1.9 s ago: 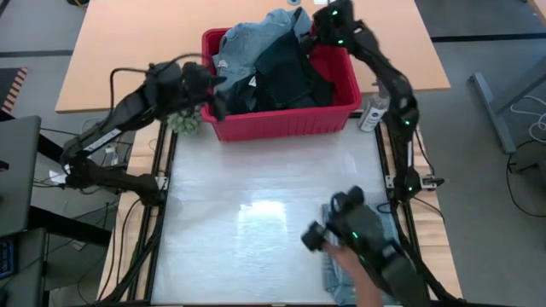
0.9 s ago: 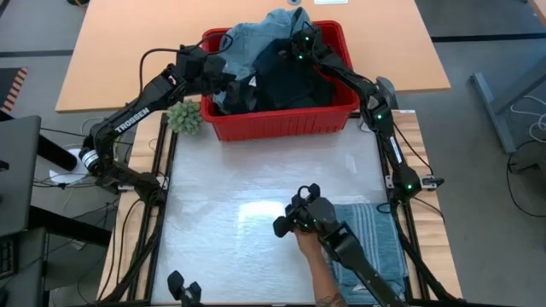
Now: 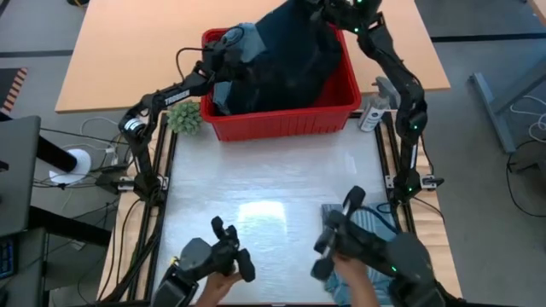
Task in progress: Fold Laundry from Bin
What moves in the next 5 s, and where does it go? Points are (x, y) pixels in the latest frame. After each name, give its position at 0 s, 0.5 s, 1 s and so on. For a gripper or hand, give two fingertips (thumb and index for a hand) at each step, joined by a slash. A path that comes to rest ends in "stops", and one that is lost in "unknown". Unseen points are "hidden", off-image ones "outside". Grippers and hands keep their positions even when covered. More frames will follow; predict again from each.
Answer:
dark blue jeans: (287, 60) (286, 58) (287, 45) (283, 37) (281, 65) (263, 118) (245, 170) (246, 199) (254, 202) (257, 200) (258, 200)
hand on the left: (240, 275)/(225, 261) (245, 287)/(239, 273) (223, 284)/(215, 270) (188, 290)/(175, 278) outside outside outside outside outside outside outside
hand on the right: (333, 256)/(343, 241) (330, 281)/(341, 265) (362, 290)/(365, 265) (378, 297)/(392, 290) outside outside outside outside outside outside (284, 305)/(294, 299)
robot's left gripper: (257, 63)/(264, 66) (277, 67)/(279, 70) (265, 32)/(265, 33) (244, 4)/(244, 4) (227, 30)/(227, 30) (213, 113)/(213, 113) (228, 182)/(228, 182) (226, 210)/(226, 210) (229, 207)/(229, 208) (234, 198)/(234, 198) (237, 192)/(237, 193)
robot's right gripper: outside (287, 8)/(287, 8) outside outside (342, 17)/(342, 16) (304, 77)/(303, 76) (258, 150)/(258, 149) (276, 163)/(277, 156) (265, 128)/(266, 120) (263, 122)/(264, 115) (264, 112)/(264, 107)

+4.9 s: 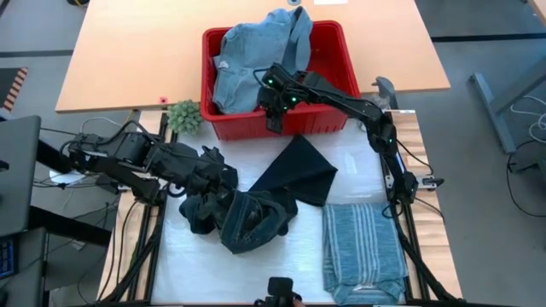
dark blue jeans: (258, 200) (258, 200) (258, 199) (254, 188) (251, 180) (252, 180) (254, 180) (259, 177) (275, 165) (287, 156) (288, 154)
robot's left gripper: (236, 193)/(236, 194) (237, 192)/(237, 193) (234, 185)/(234, 186) (220, 145)/(221, 145) (232, 144)/(232, 144) (235, 142)/(235, 142) (236, 144)/(236, 145) (237, 145)/(238, 147) (234, 141)/(239, 157) (228, 129)/(236, 136) (228, 137)/(232, 140)
robot's right gripper: (265, 115)/(266, 109) (261, 103)/(262, 98) (258, 143)/(258, 142) (286, 148)/(285, 145) (265, 167)/(262, 149) (263, 166)/(261, 143) (261, 161)/(260, 144) (267, 148)/(267, 145) (312, 104)/(313, 101) (327, 93)/(328, 91) (326, 94)/(327, 91)

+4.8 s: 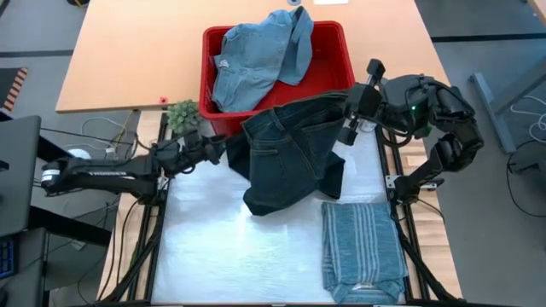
dark blue jeans: (288, 153) (288, 156) (288, 156) (287, 152) (286, 149) (282, 135) (276, 115) (271, 119) (274, 150) (279, 156) (279, 157)
robot's left gripper: (226, 134)/(232, 138) (242, 137)/(243, 143) (254, 136)/(249, 142) (266, 141)/(260, 148) (242, 130)/(242, 130) (231, 111)/(231, 111) (183, 72)/(183, 73) (152, 56)/(152, 56) (192, 90)/(192, 91) (246, 106)/(245, 106) (264, 111)/(263, 112)
robot's right gripper: (327, 93)/(328, 91) (324, 98)/(325, 96) (323, 105)/(324, 103) (327, 105)/(328, 102) (336, 89)/(337, 87) (331, 85)/(333, 83) (350, 61)/(352, 58) (369, 59)/(372, 56) (345, 127)/(347, 123) (315, 102)/(315, 99) (284, 106)/(284, 103)

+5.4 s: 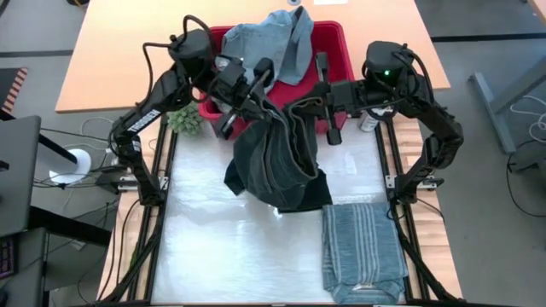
dark blue jeans: (278, 159) (278, 159) (277, 156) (278, 157) (282, 164) (280, 169) (278, 175) (271, 188) (265, 201) (267, 207) (268, 209)
robot's left gripper: (281, 114)/(280, 115) (283, 116)/(282, 119) (291, 101)/(283, 117) (294, 97)/(287, 115) (292, 78)/(288, 97) (292, 77)/(289, 97) (236, 79)/(238, 94) (211, 108)/(216, 121) (209, 119)/(213, 132) (200, 137)/(205, 149) (228, 180)/(237, 193)
robot's right gripper: (285, 109)/(284, 107) (286, 116)/(285, 113) (287, 113)/(286, 108) (289, 118)/(288, 113) (296, 128)/(295, 123) (289, 132)/(287, 128) (288, 130)/(286, 126) (249, 182)/(247, 179) (247, 249)/(245, 246) (266, 254)/(255, 243) (300, 181)/(299, 166)

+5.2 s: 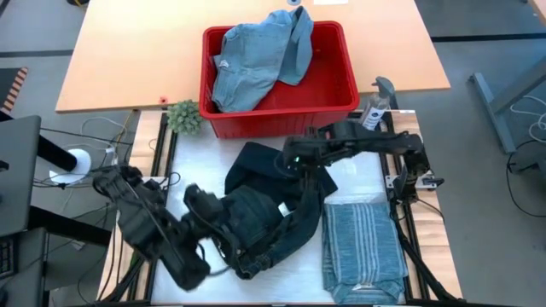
dark blue jeans: (268, 209) (268, 210) (269, 210) (271, 212) (276, 217) (279, 223) (280, 225) (280, 225) (280, 225) (280, 225) (284, 224)
robot's left gripper: (236, 201)/(245, 213) (217, 213)/(226, 220) (216, 217)/(225, 223) (219, 211)/(228, 217) (222, 205)/(232, 211) (236, 213)/(245, 219) stops
robot's right gripper: (301, 170)/(303, 156) (298, 173)/(301, 162) (289, 165)/(291, 155) (290, 161)/(291, 160) (321, 143)/(321, 143) (343, 172)/(344, 171) (334, 180)/(344, 169) (284, 184)/(284, 169) (278, 205)/(278, 192) (278, 191)/(278, 191) (302, 154)/(302, 154)

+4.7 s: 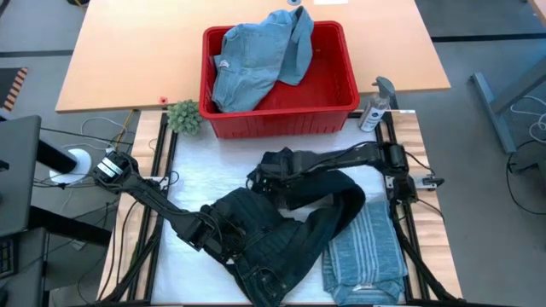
dark blue jeans: (280, 225) (288, 223) (291, 225) (292, 230) (294, 235) (294, 238) (288, 237) (274, 233) (269, 230) stops
folded blue striped garment: (363, 253) (363, 253) (363, 253) (363, 253) (362, 253) (362, 253) (357, 254) (344, 256) (336, 258) stops
robot's left gripper: (235, 215)/(243, 220) (235, 213)/(244, 219) (238, 208)/(245, 216) (235, 218)/(240, 227) (236, 214)/(241, 219) (242, 248)/(247, 255) (233, 252)/(236, 258) (200, 227)/(200, 227) (200, 220)/(200, 220) (199, 220)/(199, 220) (191, 217)/(191, 218)
robot's right gripper: (277, 184)/(277, 184) (321, 148)/(321, 148) (361, 206)/(361, 206) (423, 290)/(423, 289) (397, 292)/(398, 288) (342, 241)/(343, 237) (326, 218)/(328, 215) (309, 190)/(309, 185) (331, 223)/(331, 223) (342, 222)/(342, 222) (381, 219)/(381, 219)

